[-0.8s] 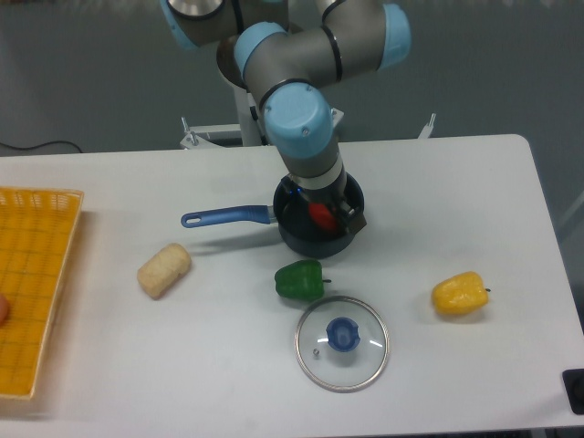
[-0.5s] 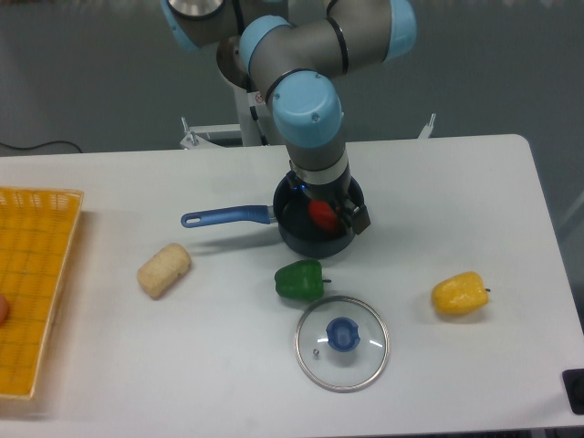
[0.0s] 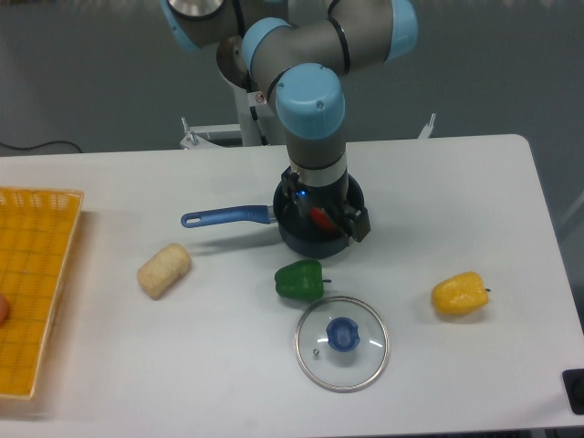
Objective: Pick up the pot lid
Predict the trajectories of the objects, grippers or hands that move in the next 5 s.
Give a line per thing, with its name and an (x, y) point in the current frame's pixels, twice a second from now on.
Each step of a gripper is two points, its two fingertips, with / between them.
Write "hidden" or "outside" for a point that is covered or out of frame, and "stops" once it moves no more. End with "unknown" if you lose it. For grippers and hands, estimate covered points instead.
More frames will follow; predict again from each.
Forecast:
gripper: (347, 241)/(305, 214) (347, 246)/(303, 221) (357, 273)/(308, 256) (356, 277)/(305, 279) (362, 303)/(312, 316) (376, 316)/(327, 332) (375, 323)/(327, 339) (370, 328)/(323, 342) (369, 329)/(323, 343) (366, 331)/(323, 343) (362, 333)/(323, 344)

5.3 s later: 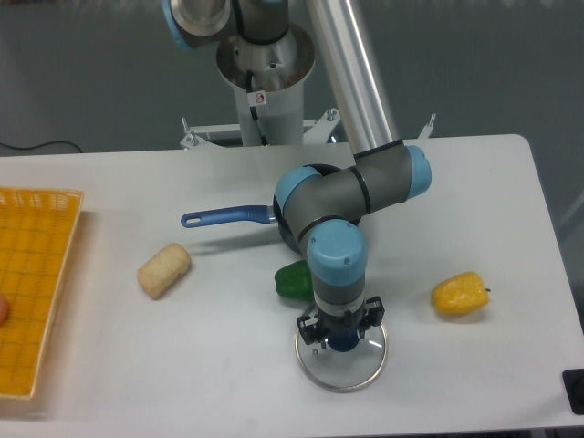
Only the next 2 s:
glass pot lid with blue knob: (341, 344) (340, 345) (339, 347) (339, 340) (332, 317)
gripper: (361, 333)/(323, 343) (357, 334)/(326, 343) (354, 336)/(327, 343) (356, 333)/(328, 339) (346, 310)/(318, 310)

